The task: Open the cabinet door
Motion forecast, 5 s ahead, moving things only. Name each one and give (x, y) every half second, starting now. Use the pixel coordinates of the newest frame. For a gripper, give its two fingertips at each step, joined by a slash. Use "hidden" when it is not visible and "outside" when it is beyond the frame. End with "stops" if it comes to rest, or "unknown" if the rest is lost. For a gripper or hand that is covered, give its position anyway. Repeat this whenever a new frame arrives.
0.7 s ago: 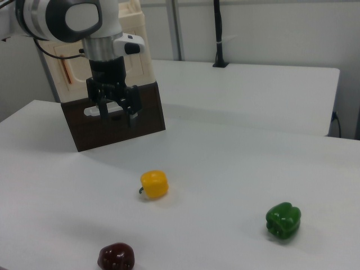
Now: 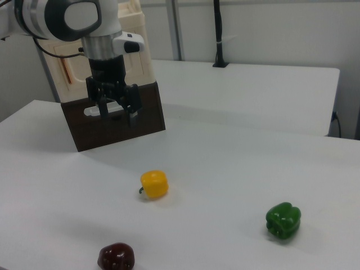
cream cabinet door with orange handle: (101, 61) (101, 61) (101, 61) (101, 61) (101, 61) (101, 61) (101, 61) (101, 61) (101, 61) (103, 62) (109, 65)
gripper: (132, 124)/(106, 117) (135, 120)/(109, 114) (129, 114)/(99, 109) (101, 89)/(70, 88) (82, 74)/(54, 77) (79, 71)/(58, 74) (73, 75)/(66, 76) (70, 74)/(63, 75) (70, 73)/(66, 74) (69, 73)/(66, 74) (73, 80)/(69, 80)

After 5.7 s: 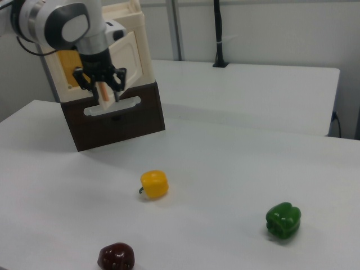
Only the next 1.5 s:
cream cabinet door with orange handle: (118, 69) (129, 68) (141, 68) (148, 68)
gripper: (118, 101)/(99, 100) (145, 117)/(117, 116) (142, 117)/(117, 113) (142, 121)/(117, 117)

